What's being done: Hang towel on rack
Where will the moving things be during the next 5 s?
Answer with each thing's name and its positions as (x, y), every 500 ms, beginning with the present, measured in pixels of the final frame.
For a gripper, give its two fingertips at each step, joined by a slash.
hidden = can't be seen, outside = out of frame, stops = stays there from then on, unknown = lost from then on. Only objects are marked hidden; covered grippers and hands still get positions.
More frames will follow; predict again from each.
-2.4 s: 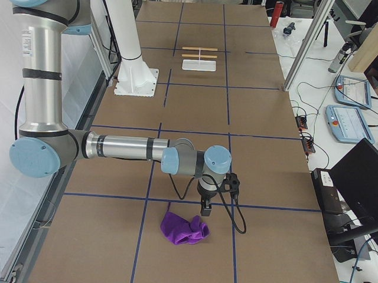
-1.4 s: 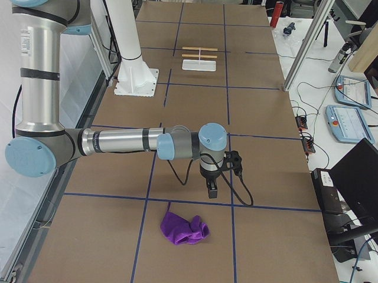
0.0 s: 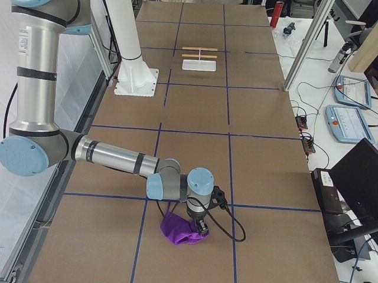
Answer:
purple towel: (183, 229) (183, 229) (185, 229) (194, 221) (214, 181) (234, 142) (224, 109) (213, 81) (208, 69) stops
robot's left gripper: outside outside outside outside outside outside (232, 5)/(233, 7) (226, 25)/(232, 25) (216, 41)/(225, 41) (211, 48)/(221, 48) (209, 51)/(218, 51)
robot's right gripper: (192, 215)/(199, 231) (190, 224)/(196, 237) (192, 227)/(195, 234) (212, 216)/(212, 217) (238, 169)/(238, 169) (239, 125)/(240, 125) (229, 91)/(229, 91) (215, 68)/(216, 68) (208, 54)/(208, 55) (208, 51)/(208, 52) (207, 49)/(207, 50)

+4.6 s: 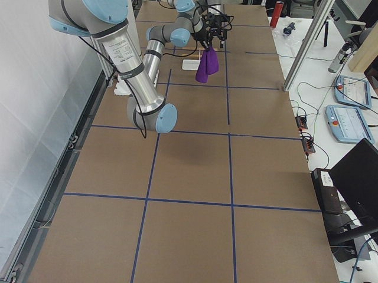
purple towel: (207, 65) (207, 67) (207, 69) (206, 72) (204, 64) (202, 55) (201, 48) (201, 55) (201, 59) stops
robot's left gripper: (211, 49)/(221, 49) (210, 51)/(217, 51) (212, 52)/(212, 52) (212, 51)/(212, 51) (208, 47)/(208, 47) (205, 40)/(205, 41) (205, 36)/(205, 36) (206, 34)/(206, 36) (215, 14)/(212, 19) outside outside
robot's right gripper: (207, 51)/(208, 51) (207, 49)/(207, 49) (207, 50)/(207, 50) (203, 52)/(205, 55) (204, 65)/(209, 75) (213, 84)/(219, 94) (218, 103)/(227, 114) (218, 113)/(227, 125) (209, 142)/(216, 158) (193, 167)/(197, 186) (189, 178)/(192, 198)

